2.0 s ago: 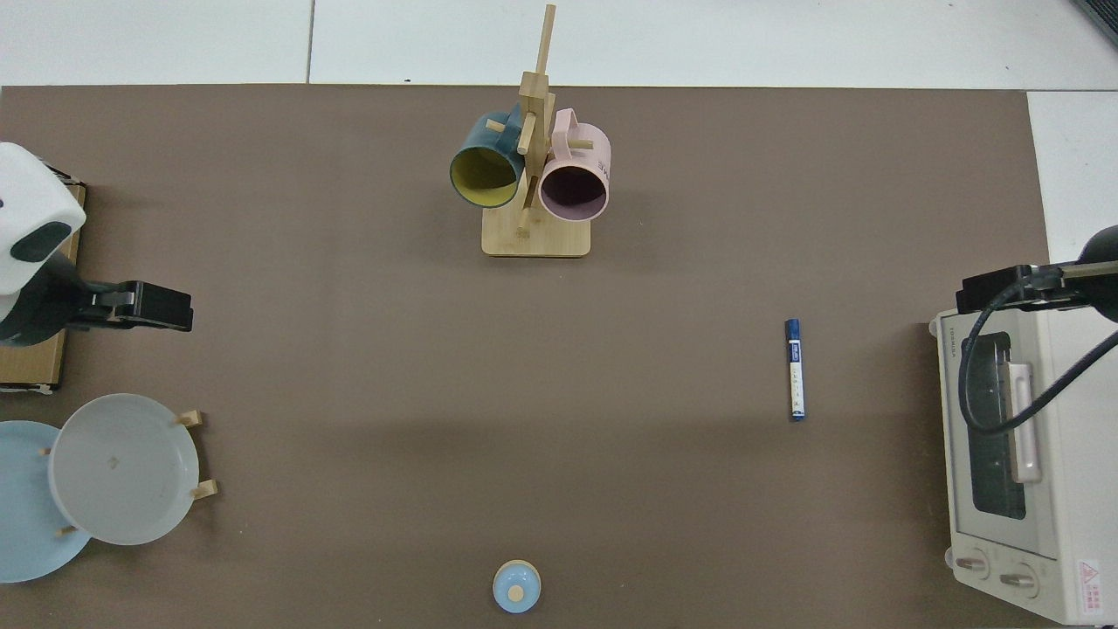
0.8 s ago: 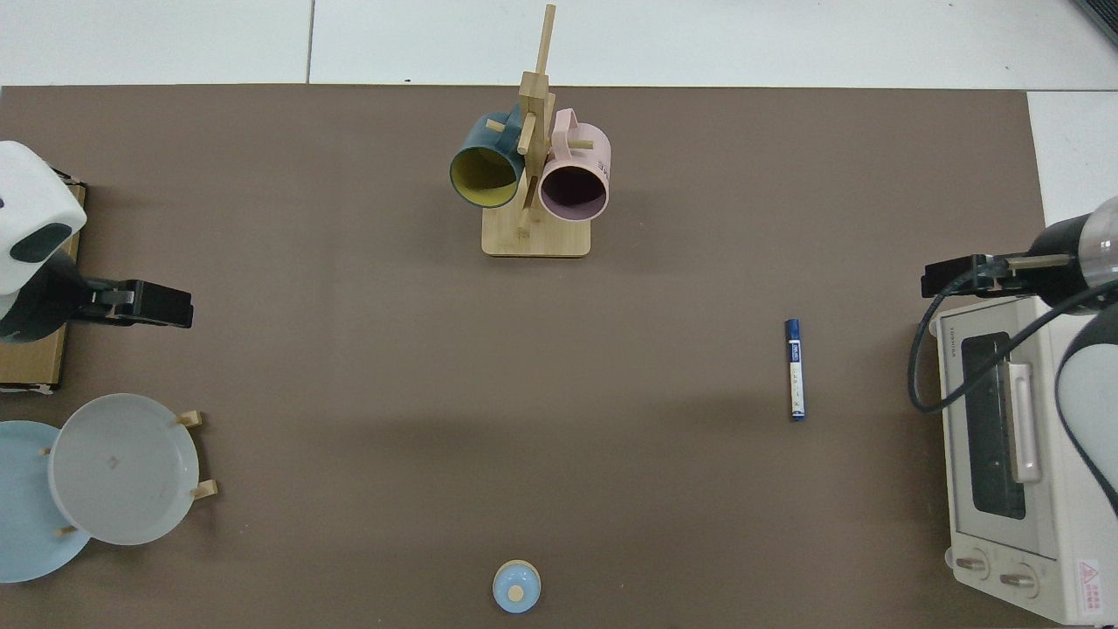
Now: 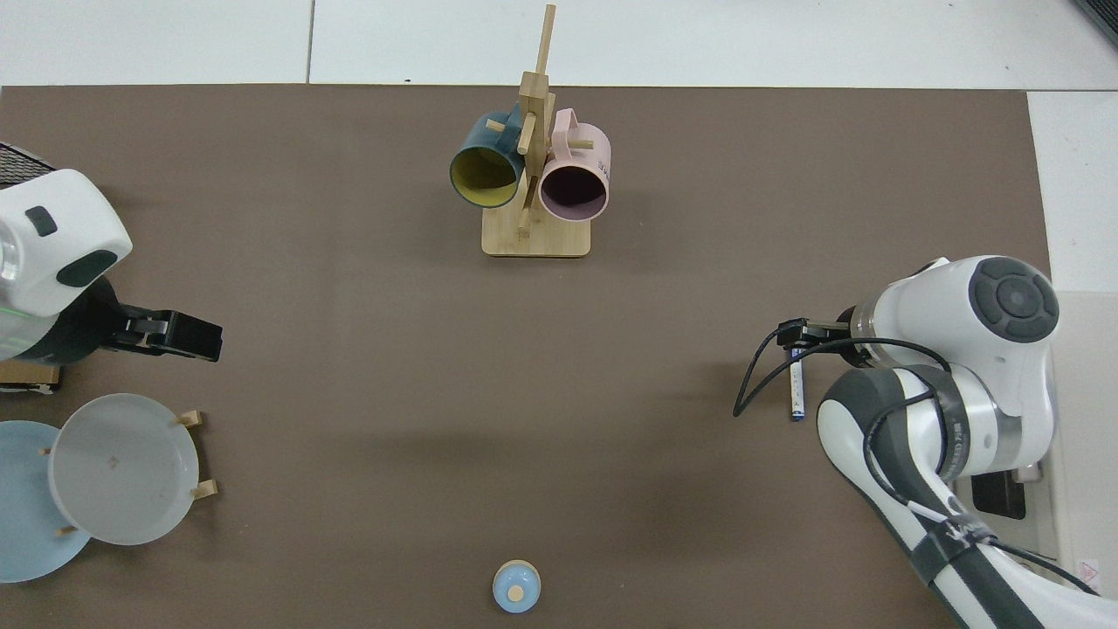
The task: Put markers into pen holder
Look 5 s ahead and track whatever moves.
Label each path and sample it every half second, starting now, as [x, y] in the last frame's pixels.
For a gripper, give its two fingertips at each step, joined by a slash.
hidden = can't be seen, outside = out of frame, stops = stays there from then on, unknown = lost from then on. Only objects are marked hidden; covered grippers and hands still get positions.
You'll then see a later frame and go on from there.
blue and white marker: [795, 369] [795, 369] [795, 369] [792, 365] [781, 349] [742, 315] [648, 296] [501, 281] [472, 299] [463, 327] [464, 332]
left gripper: [222, 332]/[217, 356] [278, 361]/[269, 384] [258, 381]/[241, 406] [300, 393]/[280, 417] [326, 410]/[304, 431] [312, 403]/[286, 426] [308, 390]/[288, 417] [377, 281]/[385, 379] [402, 277]/[399, 360] [417, 300]/[416, 353] [436, 320]/[436, 342]
right gripper: [786, 327]/[786, 348] [781, 341]/[805, 344] [786, 346]/[804, 348] [791, 340]/[808, 347] [782, 332]/[797, 343] [747, 302]/[753, 319] [657, 285]/[659, 306] [520, 277]/[514, 296] [493, 294]/[488, 312] [485, 319]/[483, 336] [487, 323]/[485, 344]

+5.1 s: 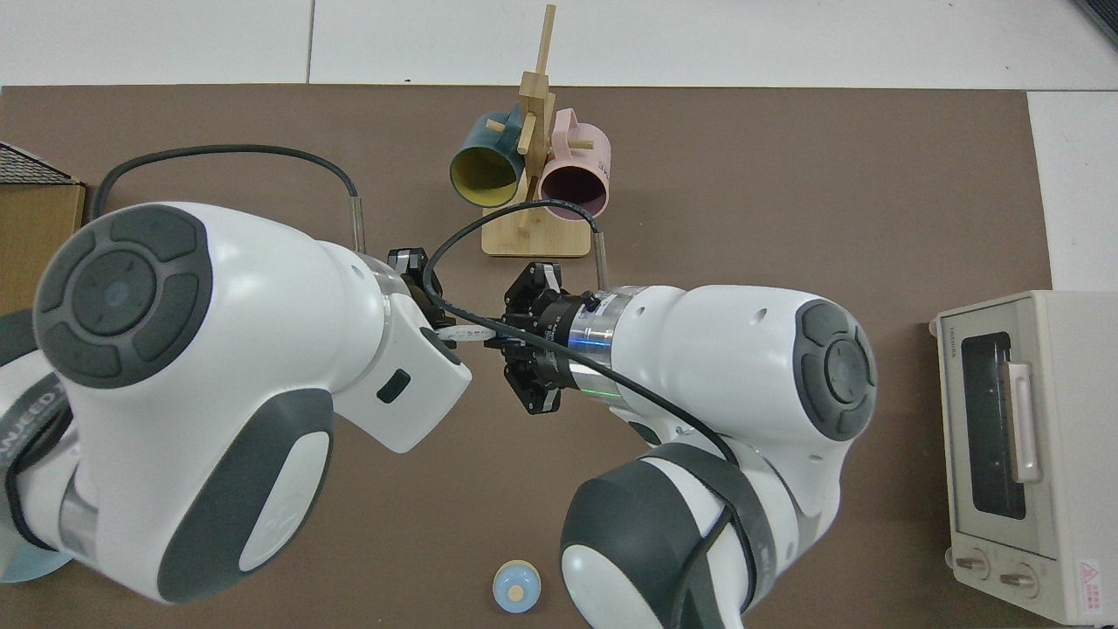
blue and white marker: [465, 332] [465, 341] [274, 302] [134, 301] hidden hidden hidden hidden hidden hidden hidden
left gripper: [438, 323]/[438, 341] [425, 334]/[425, 349] [235, 299]/[237, 314] [80, 299]/[82, 316] outside outside outside outside outside outside outside
right gripper: [487, 323]/[486, 344] [532, 304]/[542, 366] [725, 260]/[733, 288] [876, 269]/[876, 294] [939, 293]/[939, 316] stops

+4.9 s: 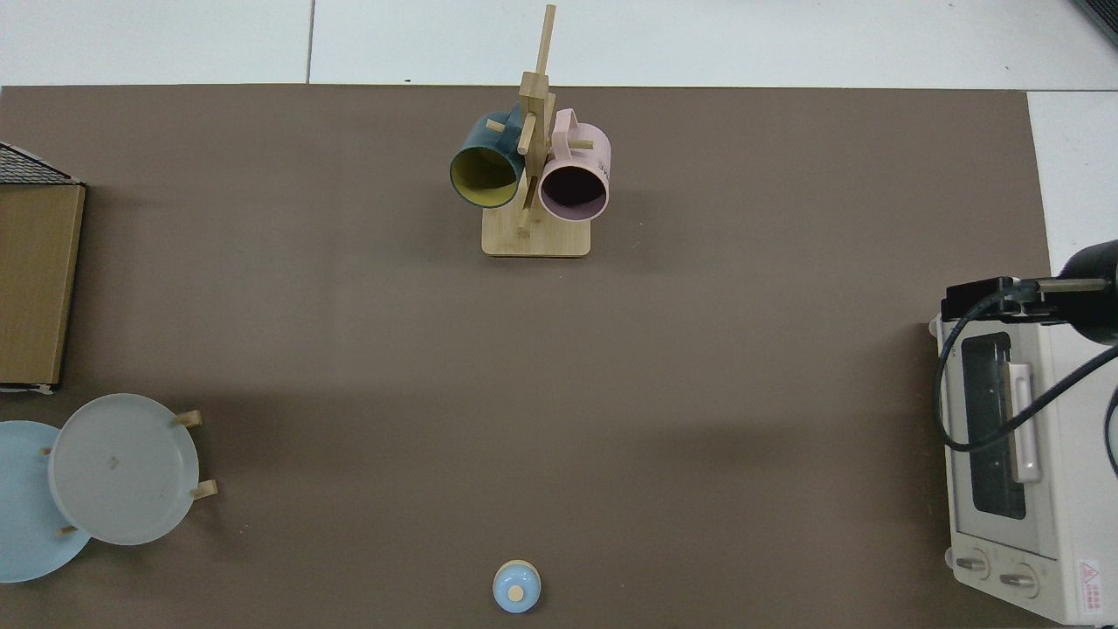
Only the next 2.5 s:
left gripper: outside outside [51, 299]/[27, 321] [225, 292]/[211, 312] [206, 266]/[198, 289] [148, 276]/[145, 301]

